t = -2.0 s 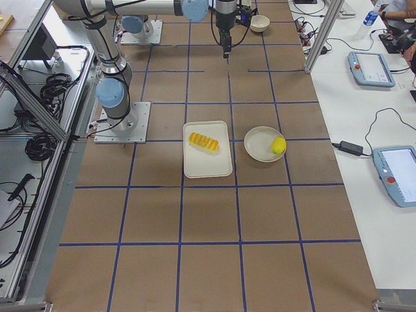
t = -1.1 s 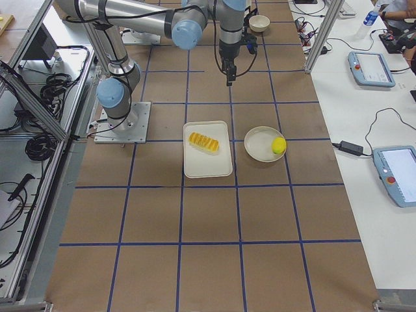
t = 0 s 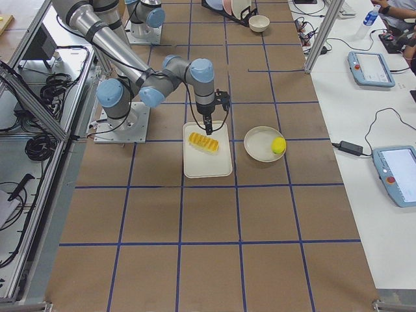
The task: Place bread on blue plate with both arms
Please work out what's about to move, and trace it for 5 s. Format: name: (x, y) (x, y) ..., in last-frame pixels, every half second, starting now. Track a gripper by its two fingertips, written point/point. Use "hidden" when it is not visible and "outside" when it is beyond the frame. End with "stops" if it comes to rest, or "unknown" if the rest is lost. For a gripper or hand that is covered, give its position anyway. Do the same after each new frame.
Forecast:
yellow ridged bread: (203, 142) (203, 142) (203, 142) (204, 142) (204, 141) (204, 141) (200, 129) (195, 115) (192, 102) (199, 89) (205, 77)
blue plate: (215, 1) (215, 1) (215, 1) (215, 1) (215, 1) (215, 1) hidden hidden hidden hidden (226, 11)
left gripper: (209, 135)/(209, 130) (207, 139)/(207, 134) (204, 144)/(205, 138) (202, 146)/(204, 141) (202, 145)/(204, 140) (203, 143)/(204, 139) (199, 131)/(200, 126) (194, 117)/(195, 113) (192, 103)/(193, 99) (198, 90)/(199, 86) (205, 78)/(205, 74)

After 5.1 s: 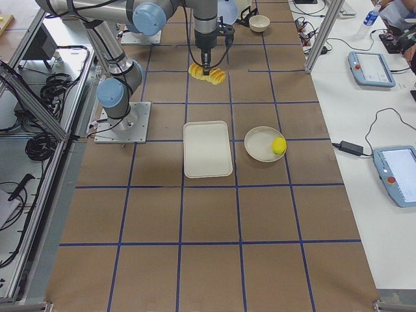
yellow ridged bread: (207, 74) (213, 65) (218, 60) (223, 61) (227, 62) (228, 61) (230, 61) (232, 63) stops
blue plate: (226, 11) (229, 36) (232, 55) (232, 64) (233, 71) stops
left gripper: (206, 75)/(207, 71) (212, 67)/(213, 63) (218, 62)/(219, 58) (223, 63)/(223, 59) (227, 64)/(227, 60) (228, 63)/(228, 59) (230, 63)/(230, 59) (232, 65)/(232, 61) (234, 67)/(234, 63) stops

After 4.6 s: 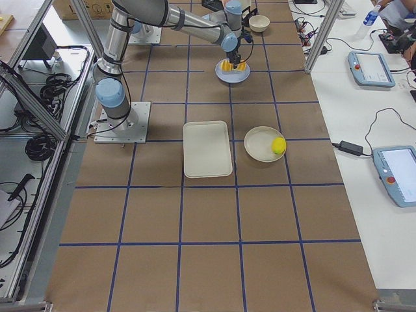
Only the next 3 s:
left gripper: (235, 68)/(235, 63) (237, 67)/(237, 62) (239, 66)/(239, 61) (238, 63)/(238, 59) (229, 58)/(229, 54) (224, 53)/(224, 49) (220, 50)/(220, 46)

